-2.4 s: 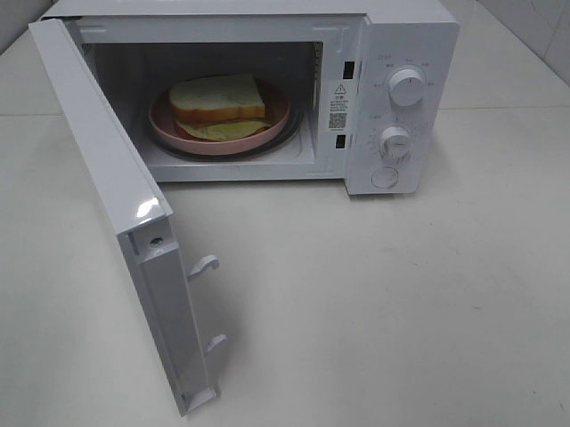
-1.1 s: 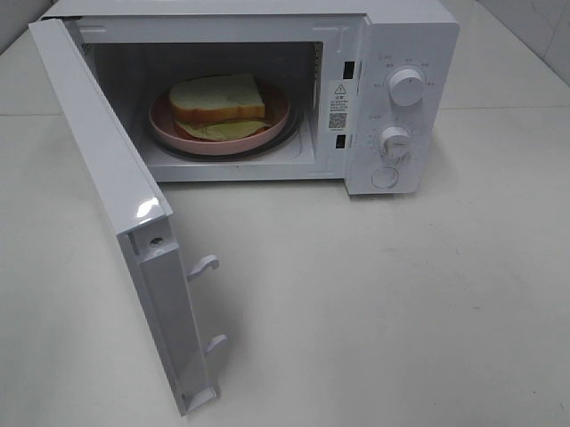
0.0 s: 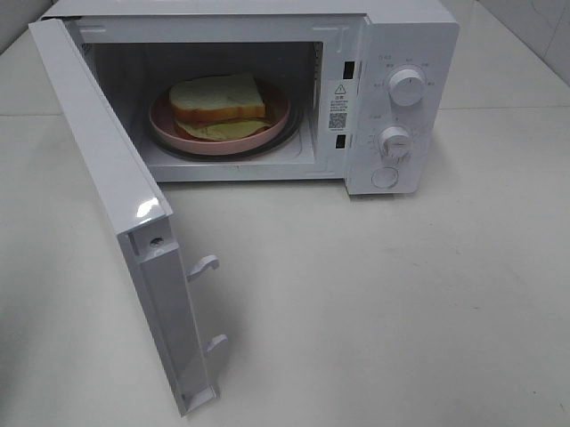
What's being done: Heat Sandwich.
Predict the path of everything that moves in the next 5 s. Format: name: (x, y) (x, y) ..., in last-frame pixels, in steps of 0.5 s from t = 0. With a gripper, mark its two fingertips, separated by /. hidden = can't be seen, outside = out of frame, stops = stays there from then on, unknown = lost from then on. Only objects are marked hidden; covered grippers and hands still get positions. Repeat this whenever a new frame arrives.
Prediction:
white microwave door: (123, 196) (123, 196) (123, 196) (148, 181) (179, 162) (199, 146) (203, 132) (208, 118) (207, 111) stops
left gripper: outside outside outside outside outside (151, 120)/(154, 127) (207, 105)/(211, 112) (264, 91)/(268, 97) (301, 88)/(306, 94) (321, 88)/(327, 94) (327, 89)/(332, 94)

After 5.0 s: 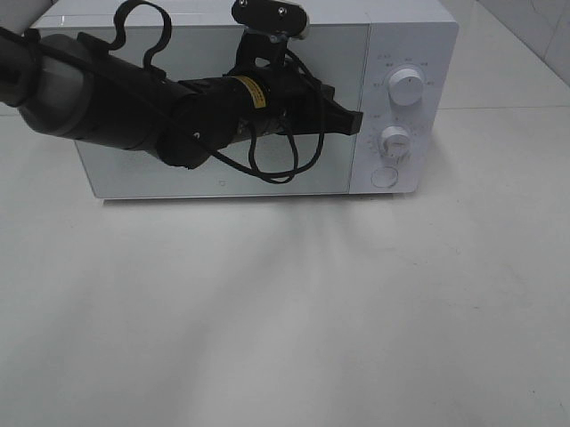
left gripper: (327, 89)/(332, 94) (308, 96)/(314, 101) (298, 108)/(304, 114) (288, 150)/(295, 156) (235, 181)/(244, 188) (121, 176)/(131, 182) outside outside outside outside outside

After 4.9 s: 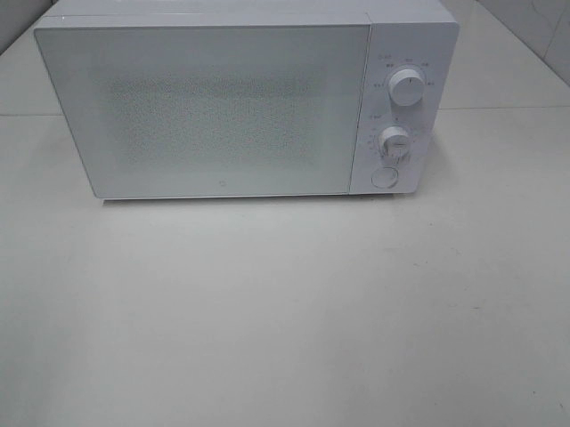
right gripper: outside outside outside outside outside outside outside outside (540, 115)/(559, 106) (497, 119)/(535, 114) (450, 131)/(496, 132)

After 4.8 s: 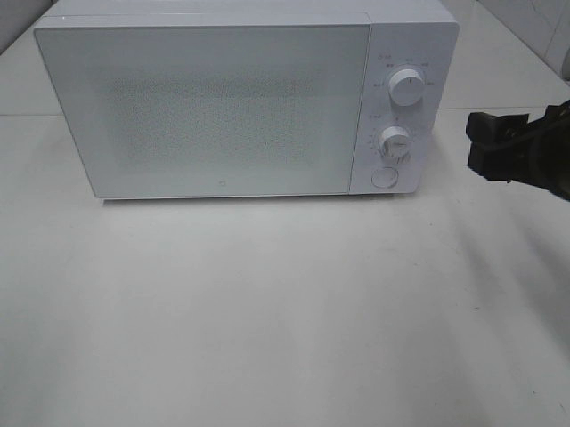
right gripper: (471, 122)/(520, 119) (419, 146)/(460, 151) (404, 179)/(439, 187) (402, 174)/(437, 181) (384, 154)/(423, 157) (367, 144)/(416, 144) (362, 141)/(417, 141) (381, 141)/(406, 141) (381, 141)/(406, 141) (384, 139)/(405, 145) (387, 136)/(404, 148)

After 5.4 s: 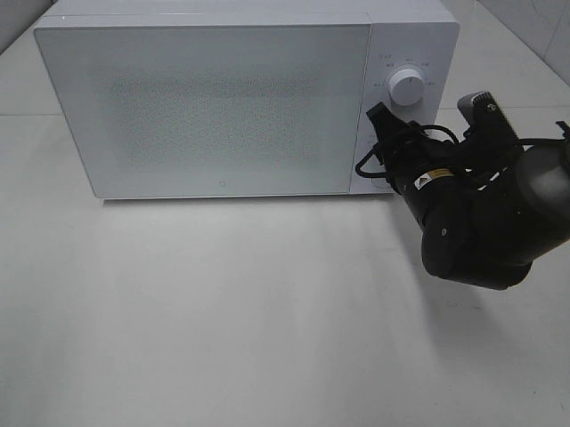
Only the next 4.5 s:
right gripper: (389, 133)/(403, 150) (392, 132)/(400, 152) (396, 131)/(397, 153) (398, 130)/(395, 154) (401, 125)/(394, 164) (408, 115)/(393, 184) (403, 121)/(397, 197) (377, 148)/(398, 211) (359, 204)/(386, 208) (382, 286)/(404, 252)

